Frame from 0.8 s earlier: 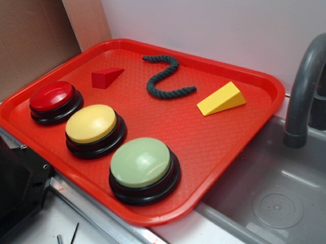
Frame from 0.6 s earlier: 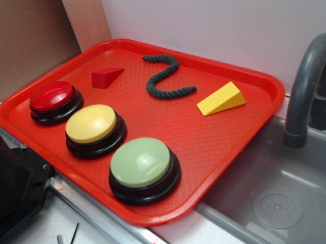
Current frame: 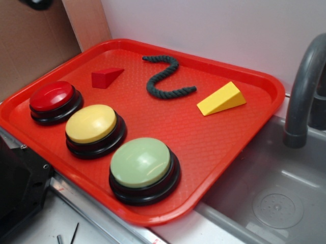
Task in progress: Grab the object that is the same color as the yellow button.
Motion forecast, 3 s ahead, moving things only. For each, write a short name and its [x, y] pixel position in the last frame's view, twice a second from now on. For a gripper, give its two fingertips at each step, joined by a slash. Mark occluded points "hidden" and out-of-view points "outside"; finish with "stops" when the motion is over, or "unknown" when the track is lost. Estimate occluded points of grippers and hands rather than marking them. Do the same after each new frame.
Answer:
yellow wedge block: [223, 99] [223, 99] [223, 99] [223, 99] [223, 99] [215, 99] [191, 56]
robot's right gripper: outside/[46, 2] [116, 20]/[137, 34] [178, 47]/[200, 63] [214, 69]/[234, 89] [224, 90]/[240, 109] [223, 92]/[237, 108] [192, 54]/[211, 66]

